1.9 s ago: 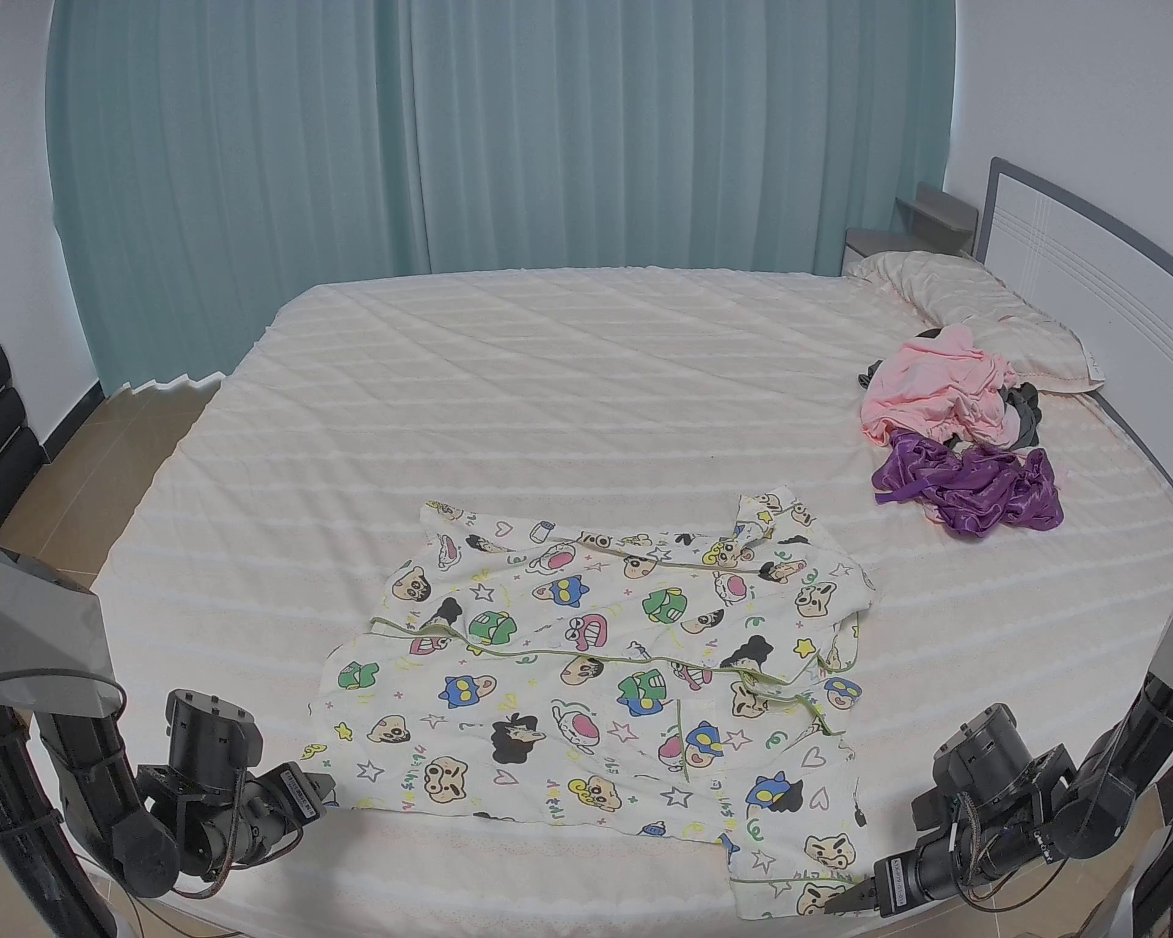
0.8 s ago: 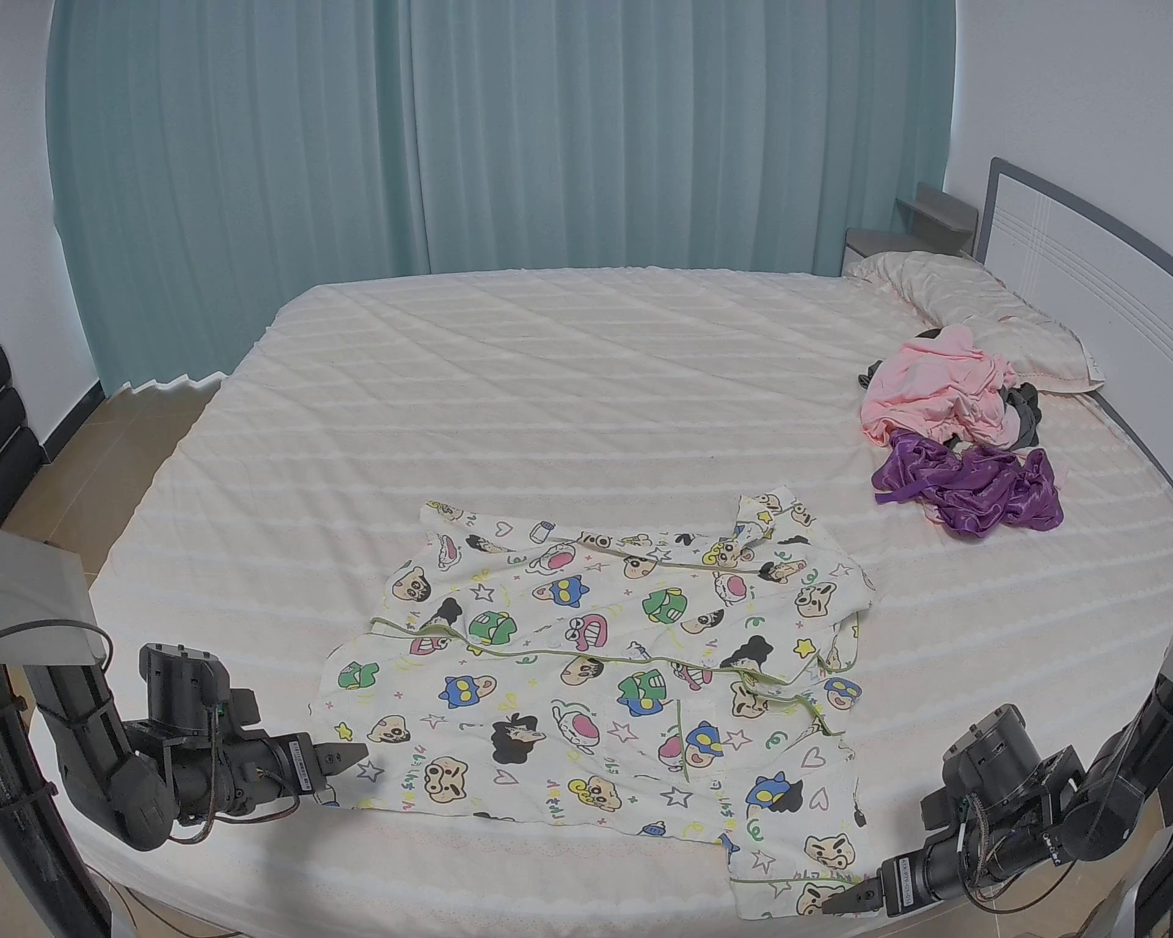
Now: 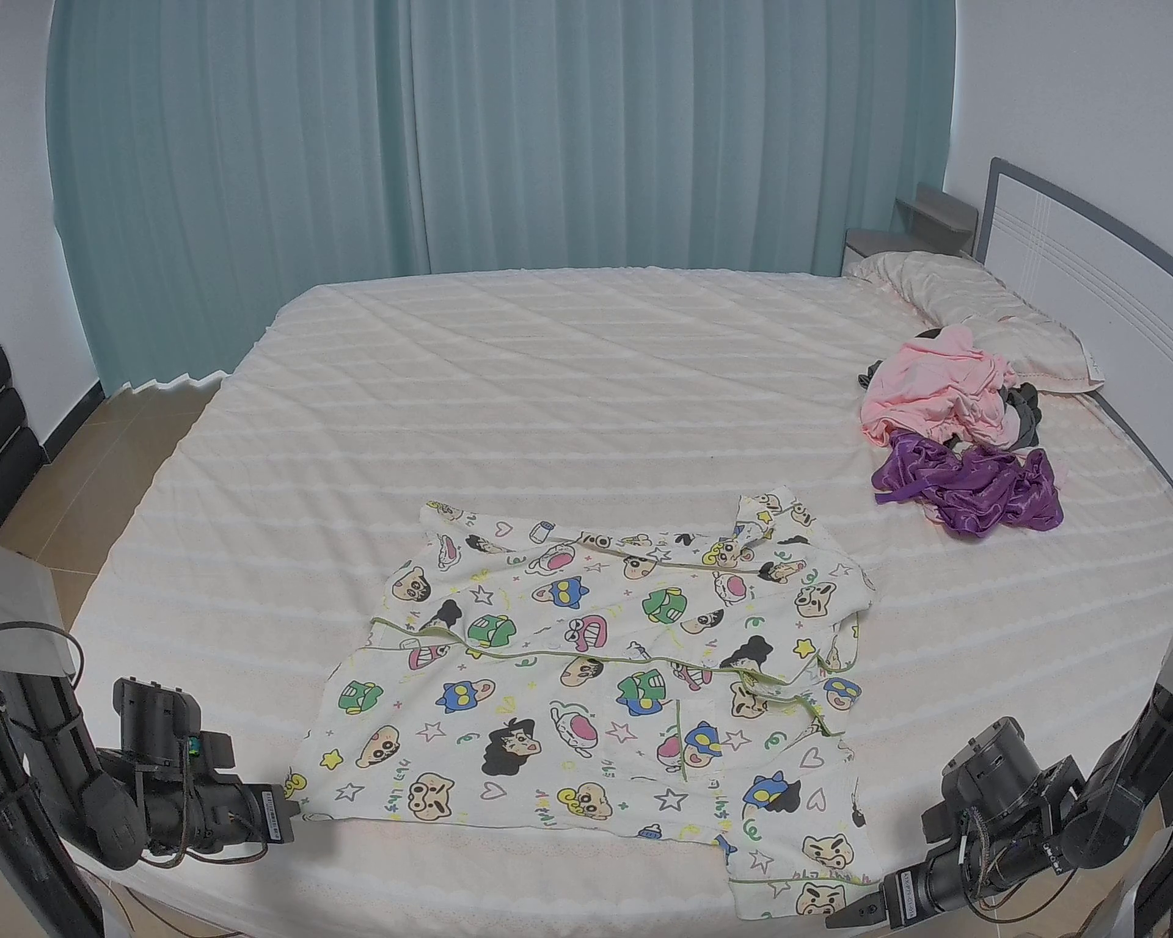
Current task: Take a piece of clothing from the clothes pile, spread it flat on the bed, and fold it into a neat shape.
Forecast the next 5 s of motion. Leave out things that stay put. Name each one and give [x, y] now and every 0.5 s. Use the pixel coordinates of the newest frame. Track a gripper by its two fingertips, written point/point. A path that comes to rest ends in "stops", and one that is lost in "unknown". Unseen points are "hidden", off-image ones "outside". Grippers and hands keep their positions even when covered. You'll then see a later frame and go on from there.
white cartoon-print pajama shirt: [614, 691] [611, 691] [610, 691] [618, 694] [618, 694] [618, 694] [619, 696] [618, 714] stops
robot's left gripper: [294, 806]/[297, 806] [274, 808]/[277, 808] [275, 817]/[278, 817] [271, 839]/[273, 839] [262, 815]/[332, 813] [297, 801]/[366, 787] [332, 830]/[336, 829] [318, 870]/[322, 870] [309, 889]/[329, 890] [263, 864]/[341, 860] [262, 783]/[322, 740]
robot's right gripper: [830, 919]/[905, 895] [805, 900]/[881, 878] [841, 901]/[844, 900] [861, 918]/[865, 916] [862, 918]/[865, 917] [862, 919]/[865, 917] [866, 922]/[870, 921] [885, 931]/[888, 929] [883, 937]/[902, 928] [876, 874]/[951, 860] [889, 670]/[941, 719]

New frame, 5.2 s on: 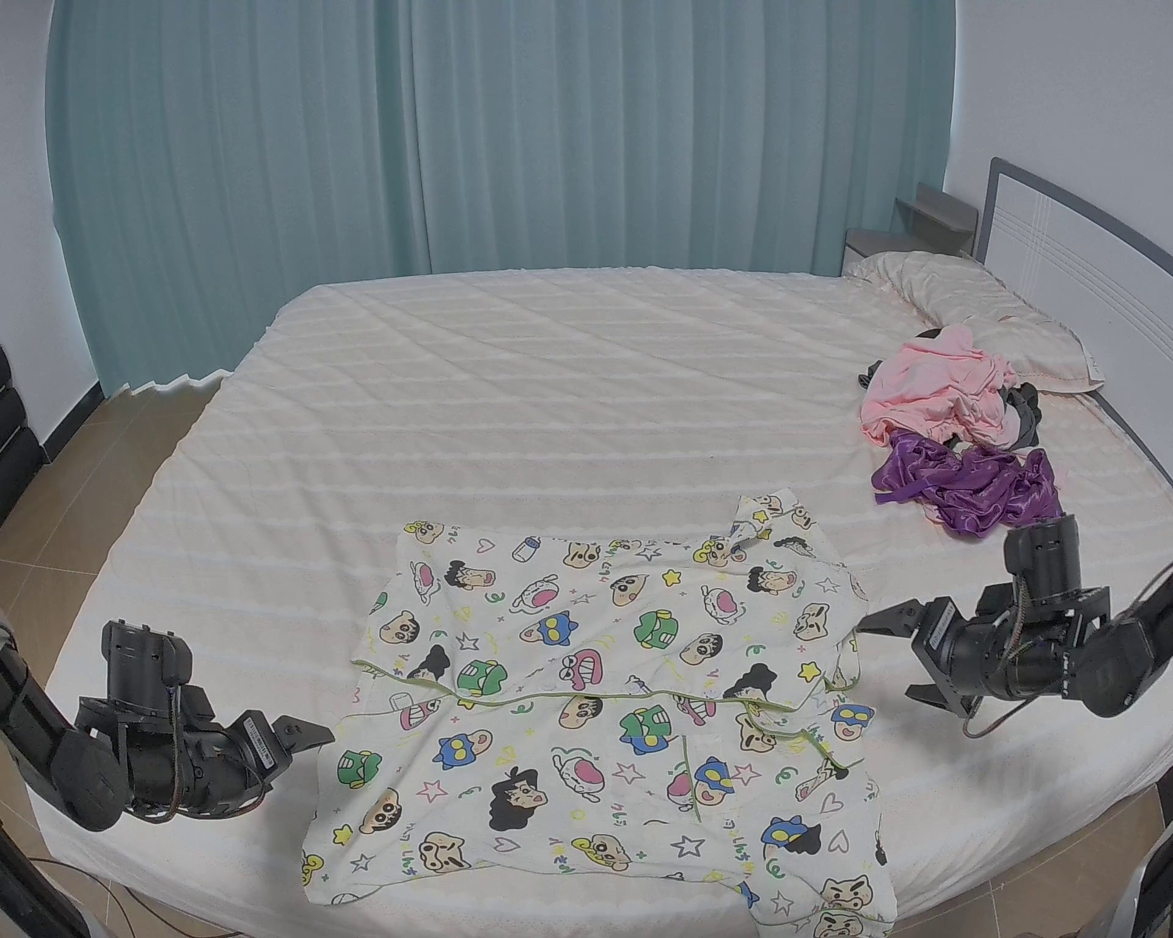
robot's left gripper: [270, 784]/[329, 738] [290, 801]/[350, 754] [292, 805]/[352, 759] [294, 806]/[354, 760] [294, 810]/[354, 764] [294, 811]/[355, 766] [294, 812]/[355, 767] [295, 813]/[355, 768] [296, 818]/[356, 775] stops
robot's right gripper: [862, 627]/[909, 689] [807, 596]/[857, 650] [791, 563]/[839, 616] [797, 540]/[841, 593] [815, 537]/[858, 592] [834, 603]/[886, 643] [849, 630]/[871, 649] [864, 620]/[867, 622] [852, 548]/[855, 550] [818, 533]/[829, 546] [830, 514]/[870, 573]

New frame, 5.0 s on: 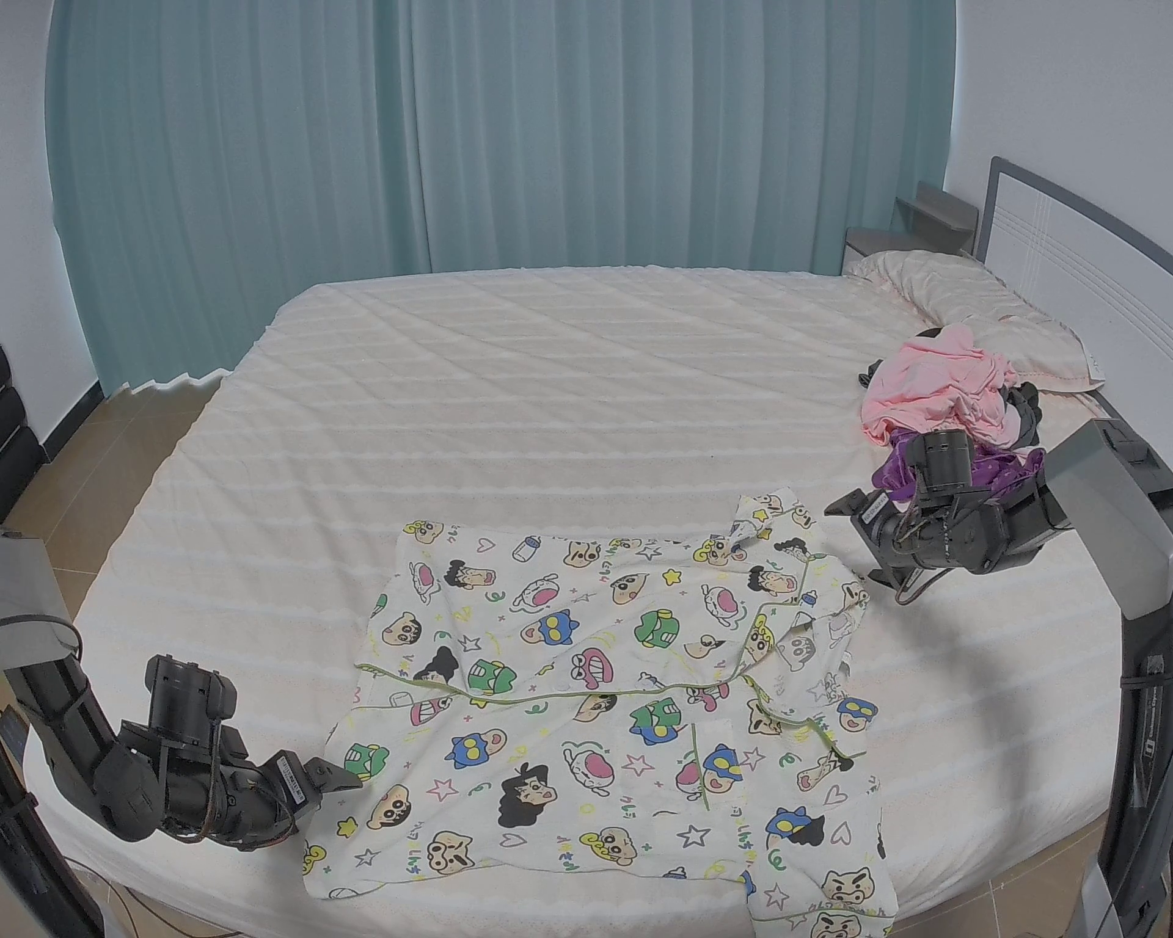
robot's right gripper: [830, 514]/[870, 573] [842, 590]/[894, 634] [844, 653]/[904, 682] [852, 649]/[912, 677] [851, 668]/[913, 691] [797, 658]/[863, 678] [786, 618]/[849, 645] [816, 635]/[824, 639] [844, 612]/[848, 614] [853, 597]/[869, 603] [836, 626]/[901, 644]

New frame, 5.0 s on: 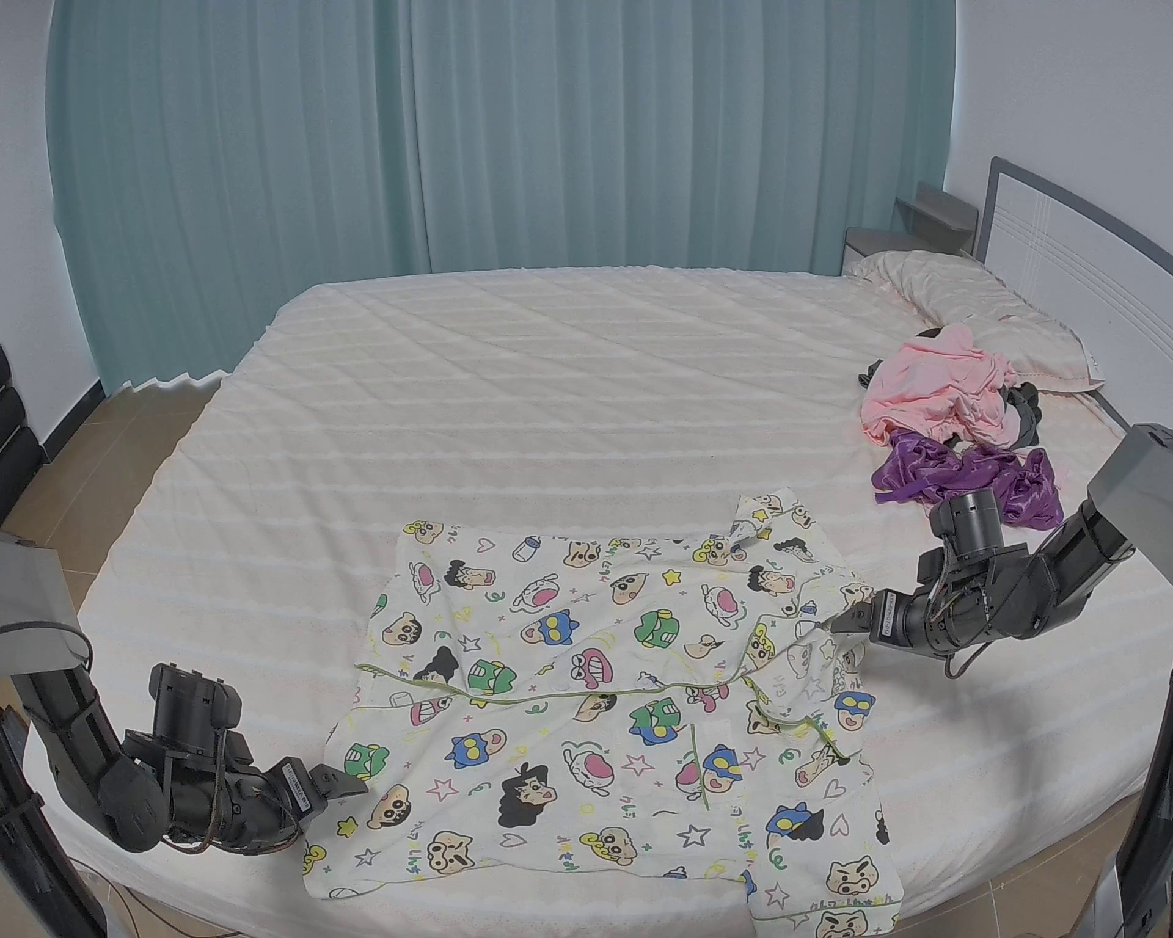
robot's right gripper: [836, 626]/[901, 644] [836, 655]/[901, 669] [855, 657]/[919, 672] [845, 660]/[908, 675] [808, 647]/[872, 662] [840, 637]/[843, 637] [862, 631]/[865, 632] [909, 620]/[913, 620] [910, 613]/[924, 615] [889, 635]/[953, 651] [890, 677]/[953, 705]

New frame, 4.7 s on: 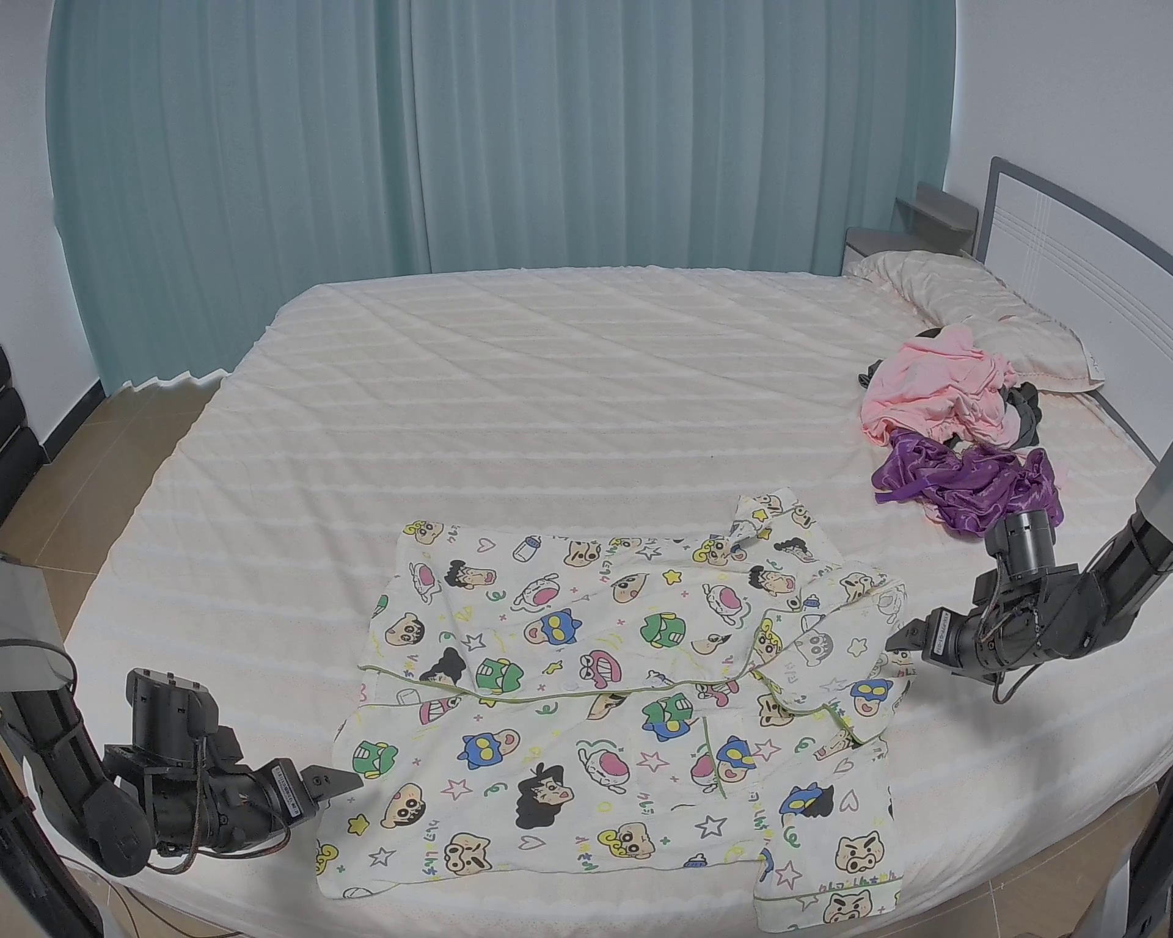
white cartoon-print pajama shirt: [632, 713] [632, 697] [631, 672] [652, 667] [678, 672] [678, 672] [678, 672] [674, 669] stops
robot's left gripper: [296, 815]/[358, 781] [295, 822]/[359, 790] [298, 812]/[360, 779] [297, 796]/[357, 760] [324, 740]/[385, 704] [389, 714]/[459, 687] [407, 712]/[438, 702] [399, 678]/[403, 677] [369, 646]/[372, 644] [374, 637]/[377, 635] [323, 656]/[384, 620]
robot's right gripper: [891, 645]/[953, 669] [888, 692]/[950, 720] [884, 720]/[945, 748] [880, 726]/[941, 753] [880, 723]/[941, 750] [868, 735]/[932, 758] [865, 737]/[929, 760] [866, 737]/[930, 760] [866, 736]/[930, 759] [867, 737]/[930, 760] [872, 749]/[937, 769]

